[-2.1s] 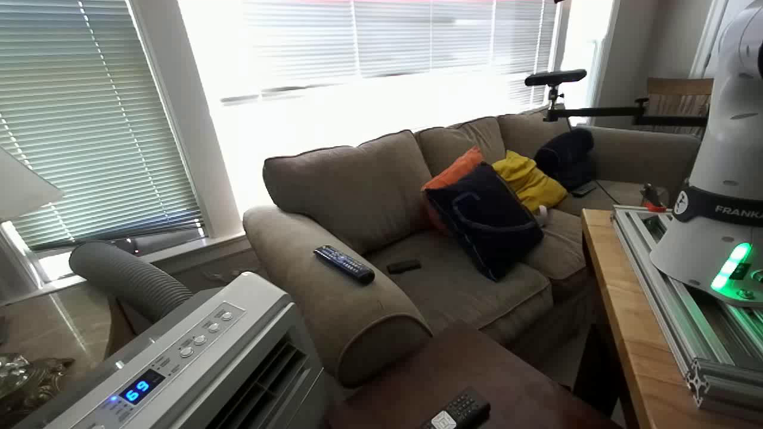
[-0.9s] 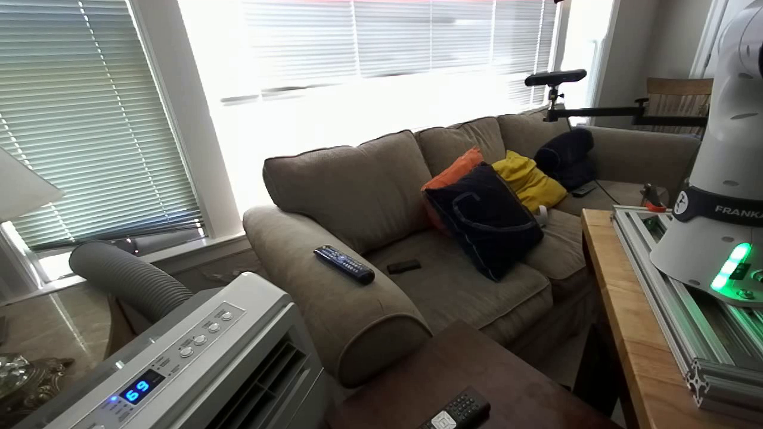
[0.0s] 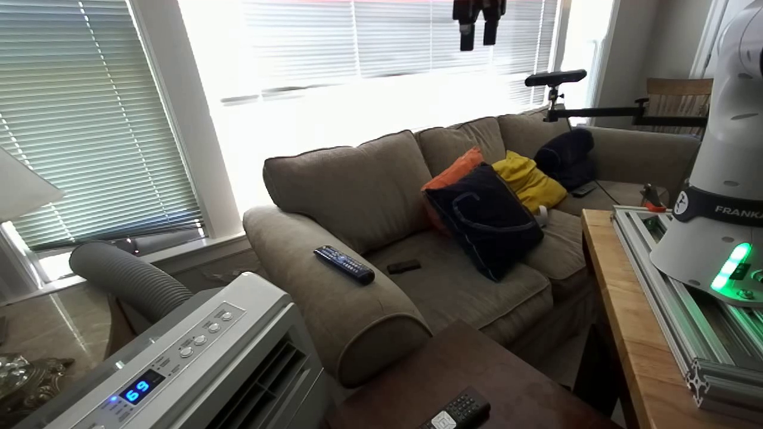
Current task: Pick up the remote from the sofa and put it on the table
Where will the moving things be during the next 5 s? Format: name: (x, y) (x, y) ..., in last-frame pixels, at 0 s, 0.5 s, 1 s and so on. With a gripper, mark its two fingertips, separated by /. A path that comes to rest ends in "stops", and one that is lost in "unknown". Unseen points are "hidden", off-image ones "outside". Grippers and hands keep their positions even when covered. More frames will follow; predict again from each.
long black remote control: (345, 265) (345, 265) (345, 265) (345, 265) (345, 265) (345, 265) (345, 265) (345, 265) (345, 265) (345, 263) (348, 247)
gripper: (488, 45)/(467, 51) (429, 103)/(404, 111) (387, 147)/(361, 156) (377, 162)/(351, 172) (376, 187)/(351, 198) (374, 215)/(351, 229) (363, 240)/(340, 256) (355, 251)/(331, 267) (354, 258)/(333, 271) (351, 263)/(337, 271) (352, 251)/(339, 259)

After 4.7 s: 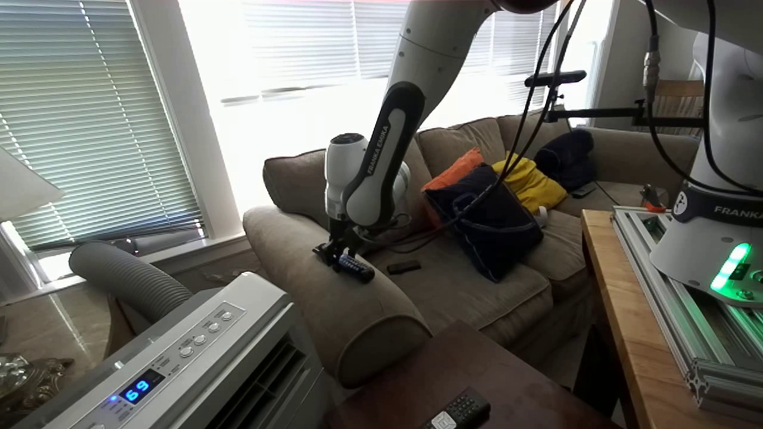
long black remote control: (345, 262) (350, 239) (362, 202) (394, 178) (426, 174) (426, 200) (411, 251) (408, 294) (410, 324) (408, 348) (407, 365)
gripper: (351, 261)/(337, 270) (355, 242)/(341, 251) (366, 202)/(356, 211) (392, 174)/(391, 182) (423, 173)/(431, 181) (426, 194)/(438, 202) (409, 250)/(426, 261) (405, 284)/(420, 300) (418, 325)/(434, 342) (407, 351)/(422, 369) (403, 353)/(418, 372)

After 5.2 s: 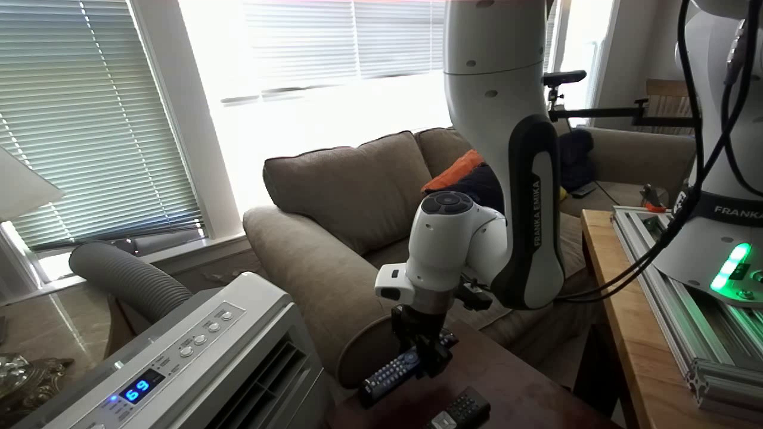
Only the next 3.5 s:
long black remote control: (408, 367) (413, 383) (418, 388) stops
gripper: (404, 357)/(419, 376) (411, 370)/(427, 389) (415, 373)/(432, 392) (412, 375)/(427, 395) (409, 375)/(431, 402) (402, 366)/(430, 401) (402, 339)/(430, 374) (410, 287)/(437, 317)

